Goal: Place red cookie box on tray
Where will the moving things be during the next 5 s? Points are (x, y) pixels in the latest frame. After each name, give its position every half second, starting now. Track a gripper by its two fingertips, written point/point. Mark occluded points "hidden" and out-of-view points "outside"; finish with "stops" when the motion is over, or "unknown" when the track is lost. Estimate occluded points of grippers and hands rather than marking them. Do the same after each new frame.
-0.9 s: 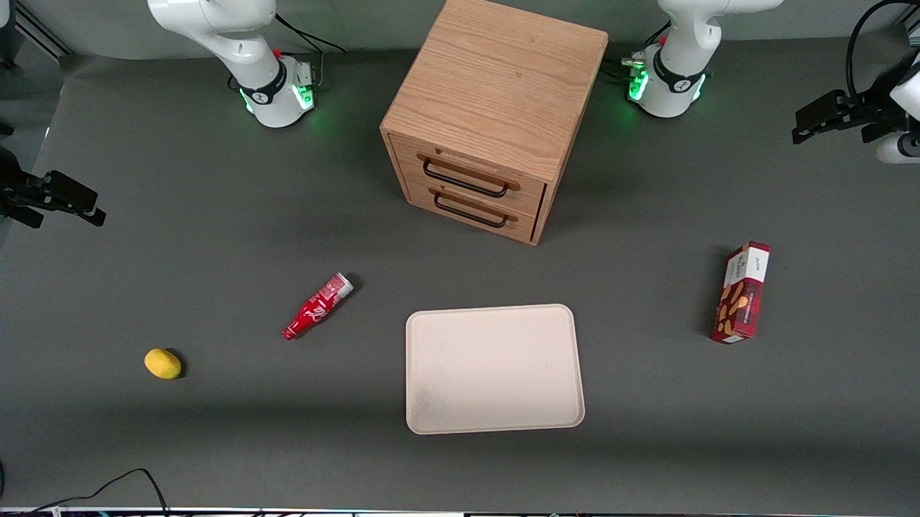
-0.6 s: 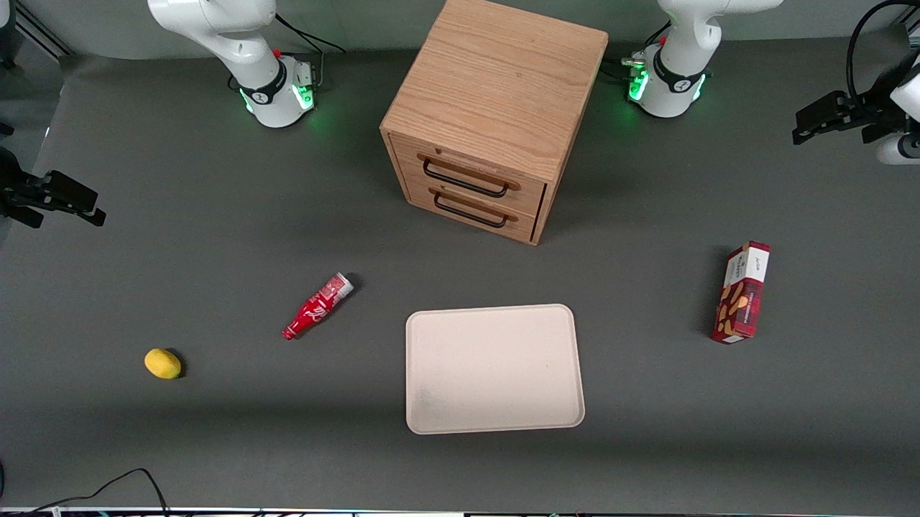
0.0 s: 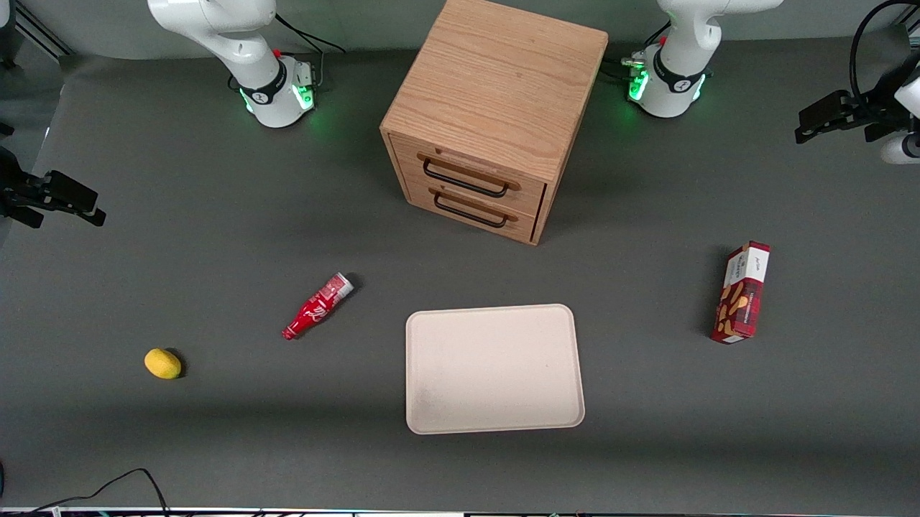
red cookie box: (742, 293) (742, 293) (742, 293) (742, 293) (742, 293) (742, 294) (756, 290) (776, 264) (686, 295) (601, 340) (575, 354)
gripper: (800, 137)/(864, 135) (832, 145)/(897, 145) (810, 221)/(864, 230) (745, 265)/(786, 275) (728, 282)/(762, 291) (736, 286)/(748, 290) (757, 283)/(769, 287) (805, 250)/(820, 252) (665, 283)/(680, 282) (584, 334)/(597, 333) (556, 352)/(567, 351)

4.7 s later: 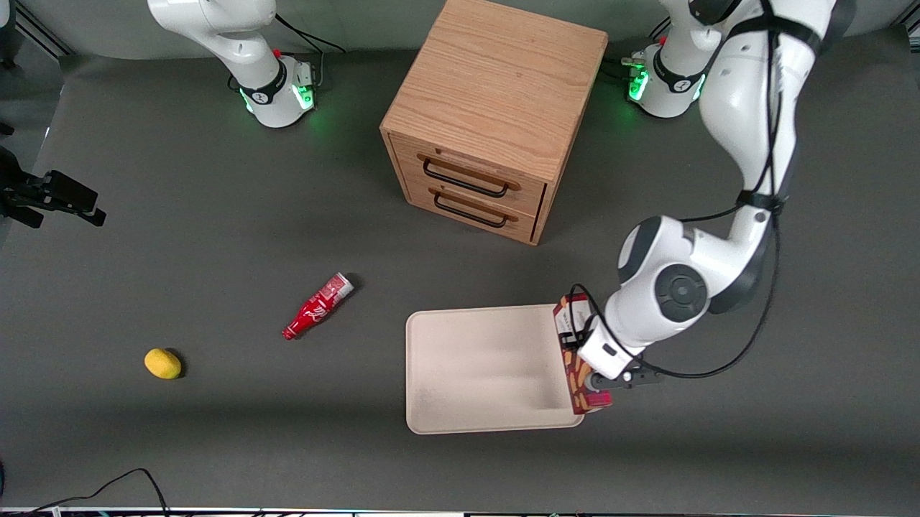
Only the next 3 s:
gripper: (574, 347)/(586, 345) (557, 351)/(569, 350) (550, 352)/(584, 350) (593, 345)/(639, 339) (725, 271)/(783, 263) (841, 166)/(906, 162) (827, 134)/(891, 133)

